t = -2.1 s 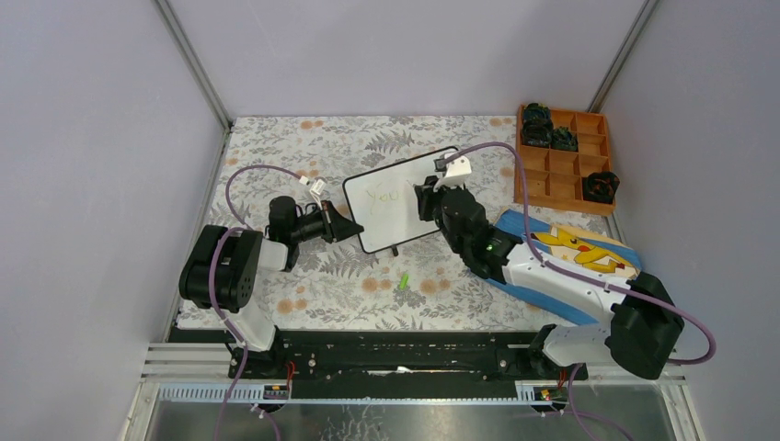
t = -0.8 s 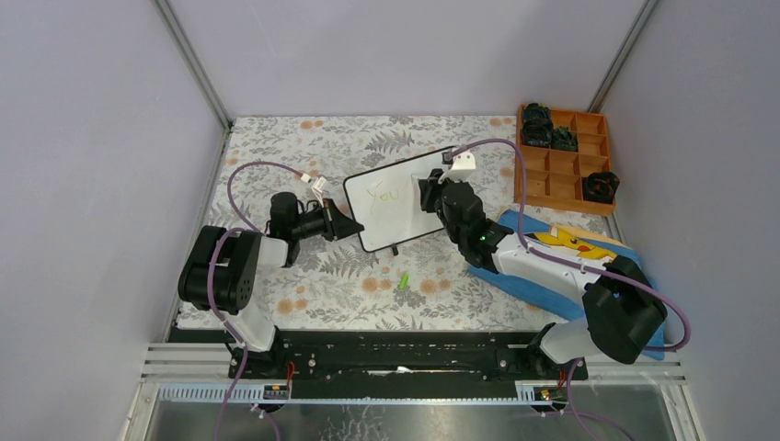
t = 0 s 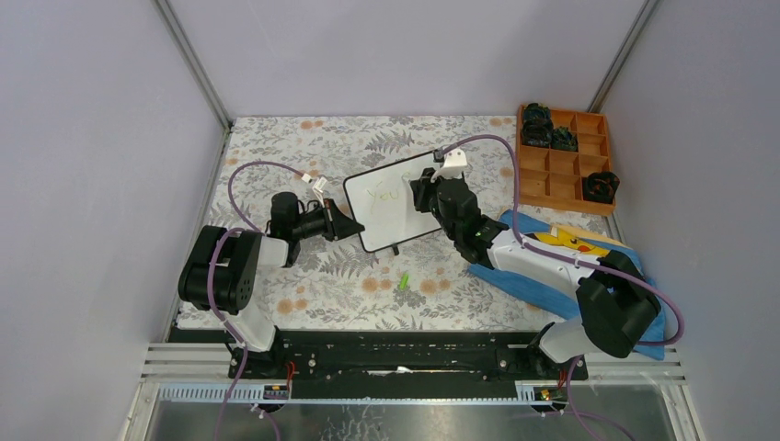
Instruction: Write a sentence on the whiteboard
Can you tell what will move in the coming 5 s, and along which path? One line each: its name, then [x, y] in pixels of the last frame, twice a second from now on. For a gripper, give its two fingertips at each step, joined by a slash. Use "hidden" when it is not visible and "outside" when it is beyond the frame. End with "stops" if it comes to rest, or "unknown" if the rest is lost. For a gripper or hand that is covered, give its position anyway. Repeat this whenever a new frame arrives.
white marker with green tip: [414, 183] [417, 191] [423, 194] [429, 191] stops
robot's right gripper: [414, 182]/[417, 182] [415, 191]/[419, 190] [422, 194]/[426, 194] [428, 191]/[432, 191] stops

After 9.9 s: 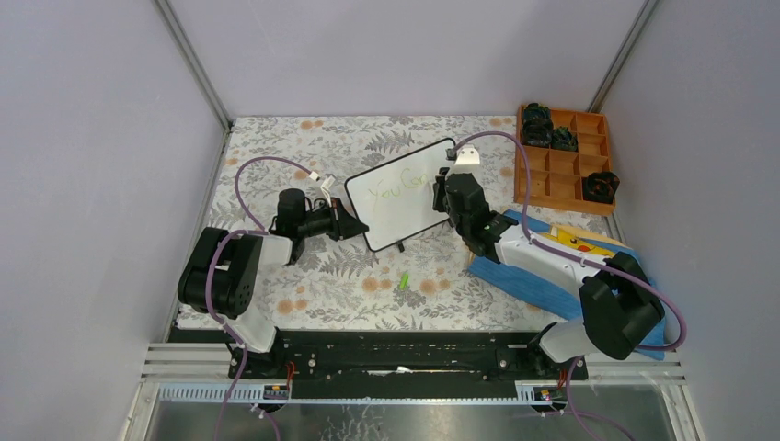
white marker with green tip: [438, 184] [445, 182] [416, 221] [406, 235] [403, 234] [400, 223] [400, 226] [400, 229] [400, 232] [400, 236] [401, 239]
robot's right gripper: [437, 185]/[440, 185] [444, 183]/[447, 183] [414, 215]/[417, 214] [405, 236]/[408, 234] [402, 232]/[404, 231] [397, 220]/[401, 219] [395, 222]/[399, 221] [397, 225]/[400, 224] [398, 229]/[401, 227] [400, 233]/[403, 232] [402, 238]/[405, 237]

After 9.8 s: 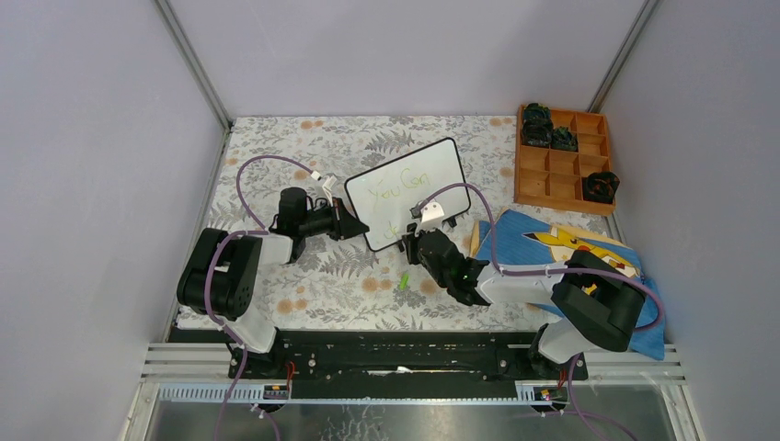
white marker with green tip: [406, 236] [408, 230] [408, 227] [407, 225] [409, 224] [426, 218] [421, 217] [416, 216] [416, 216] [419, 220] [422, 224]
robot's right gripper: [406, 235]/[409, 234] [409, 230]/[412, 229] [408, 225]/[411, 224] [407, 225]/[410, 224] [402, 224]/[405, 223] [426, 217]/[429, 216] [417, 211]/[420, 210] [416, 212]/[419, 211] [417, 214]/[420, 213] [418, 217]/[421, 217] [421, 224]/[424, 223]

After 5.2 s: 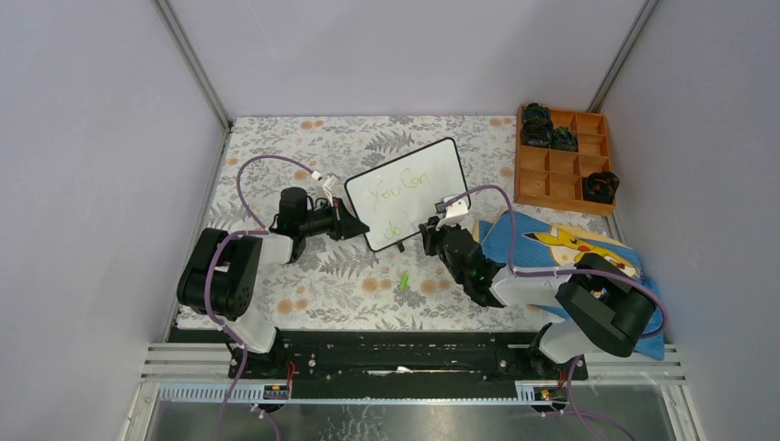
white marker with green tip: [423, 225] [429, 224] [417, 223] [418, 222] [421, 219] [426, 214] [423, 208] [423, 210] [426, 216] stops
robot's right gripper: [423, 224]/[426, 223] [430, 223]/[434, 222] [417, 221]/[420, 220] [417, 221]/[420, 221] [421, 218]/[424, 217] [426, 212]/[429, 211] [423, 206]/[426, 205] [423, 207]/[426, 206] [426, 213]/[429, 213] stops

